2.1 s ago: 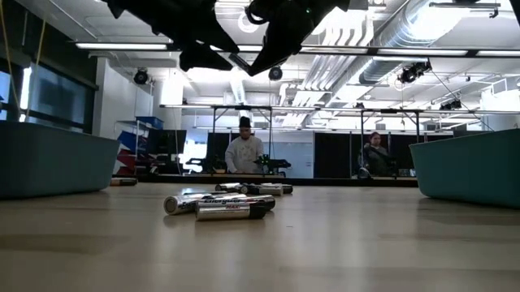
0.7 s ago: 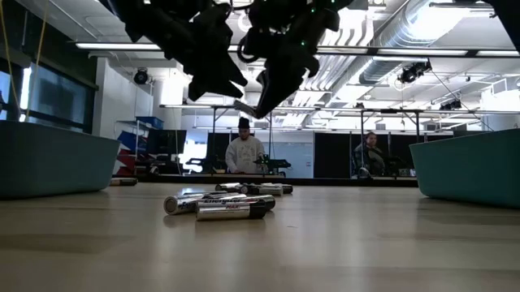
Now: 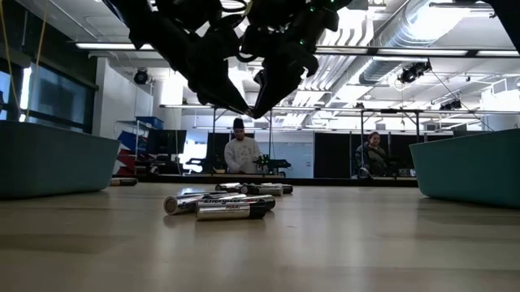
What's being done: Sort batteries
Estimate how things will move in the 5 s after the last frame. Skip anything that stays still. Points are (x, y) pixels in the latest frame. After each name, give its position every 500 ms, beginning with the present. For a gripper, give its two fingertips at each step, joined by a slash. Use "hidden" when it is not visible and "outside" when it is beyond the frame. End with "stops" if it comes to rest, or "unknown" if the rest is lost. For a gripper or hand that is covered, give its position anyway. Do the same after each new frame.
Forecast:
silver and black battery: (244, 109) (235, 111) (143, 105) (75, 101) hidden hidden hidden hidden hidden hidden hidden
robot's left gripper: (246, 111)/(246, 109) (237, 110)/(238, 108) (132, 75)/(134, 73) (66, 126)/(71, 125) (50, 148)/(56, 148) (44, 180)/(52, 181) (40, 175)/(61, 176) (104, 93)/(116, 85) (175, 47)/(184, 39) (178, 54)/(185, 46) (179, 55)/(184, 48)
robot's right gripper: (258, 116)/(258, 116) (257, 113)/(256, 114) (261, 86)/(264, 91) (255, 79)/(257, 84) (252, 77)/(255, 83) (252, 77)/(255, 82) (253, 75)/(256, 81) (281, 47)/(281, 59) (305, 127)/(299, 140) (276, 180)/(282, 182) (279, 197)/(282, 198)

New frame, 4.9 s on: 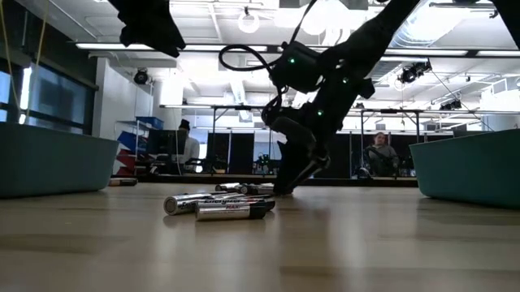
silver and black battery: (265, 191) (255, 191) (252, 191) (259, 190) (262, 190) (262, 190) (270, 183) (250, 117) (232, 75) stops
robot's left gripper: (179, 55)/(185, 48) (179, 54)/(183, 46) (178, 54)/(184, 44) (178, 50)/(184, 39) (180, 47)/(186, 36) (180, 47)/(186, 36) (181, 47)/(187, 35) (209, 57)/(210, 44) (229, 83)/(231, 70) (237, 73)/(238, 68) (236, 74)/(236, 65)
robot's right gripper: (278, 197)/(283, 198) (266, 172)/(266, 172) (251, 166)/(253, 170) (251, 195)/(256, 197) (272, 184)/(278, 184) (274, 195)/(276, 195) (283, 207)/(283, 207) (253, 90)/(253, 91) (245, 76)/(246, 78) stops

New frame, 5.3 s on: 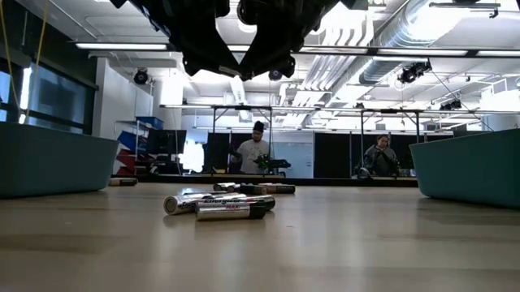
silver and black battery: (232, 71) hidden hidden hidden hidden hidden hidden hidden hidden hidden (113, 54)
robot's left gripper: (236, 73)/(236, 66) (218, 83)/(218, 80) (210, 46)/(211, 43) outside outside outside outside (231, 0)/outside (231, 2)/outside (226, 4)/outside (79, 61)/(81, 58)
robot's right gripper: (244, 74)/(245, 76) (252, 72)/(254, 81) (249, 47)/(252, 65) outside outside outside outside outside outside outside outside/(238, 9)

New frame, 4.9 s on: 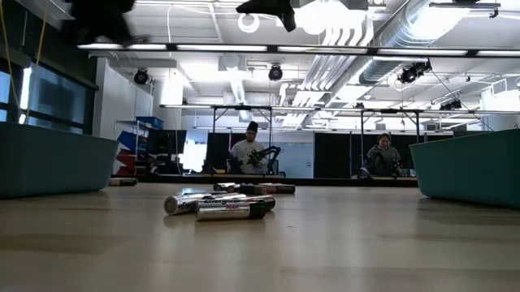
silver and black battery: (135, 40) (26, 109) hidden hidden hidden hidden hidden hidden hidden hidden hidden
robot's left gripper: (126, 48)/(128, 44) (8, 108)/(12, 107) (33, 130)/(37, 129) (36, 157)/(39, 158) (40, 171)/(45, 172) (28, 180)/(36, 183) (38, 155)/(60, 156) (107, 79)/(124, 67) (153, 57)/(164, 42) stops
robot's right gripper: outside/(238, 8) outside/(239, 12) outside/(238, 9) outside/(237, 8) outside/(237, 7) outside/(237, 7) outside/(237, 7) (243, 60)/(250, 77) (226, 145)/(226, 145) (226, 176)/(226, 174) (226, 179)/(226, 178)

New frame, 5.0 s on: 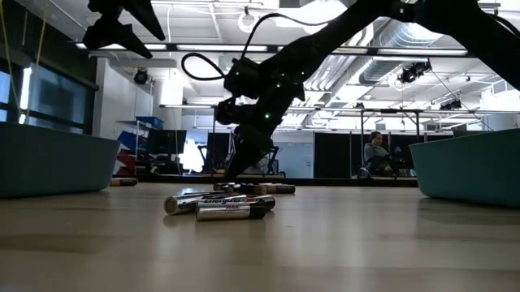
silver and black battery: (226, 187) (225, 187) (223, 186) (199, 86) hidden hidden hidden hidden hidden hidden hidden
robot's left gripper: (152, 57)/(164, 41) (152, 57)/(164, 40) (153, 56)/(164, 40) (146, 46)/(156, 30) outside outside outside outside outside outside outside
robot's right gripper: (226, 179)/(226, 178) (224, 192)/(225, 191) (227, 193)/(227, 193) (201, 95)/(202, 96) outside outside outside outside outside outside outside

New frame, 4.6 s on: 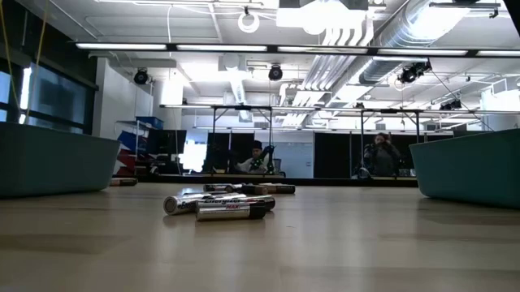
robot's left gripper: outside outside (84, 49)/(86, 46) (36, 122)/(40, 122) (46, 141)/(50, 142) (56, 161)/(60, 161) (43, 181)/(48, 181) (61, 185)/(69, 186) (55, 167)/(78, 166) (116, 94)/(131, 82) (153, 54)/(162, 38)
robot's right gripper: outside outside outside/(221, 5) outside/(220, 6) outside/(218, 2) outside outside outside outside/(217, 2) (233, 48)/(234, 63) (225, 170)/(227, 172)

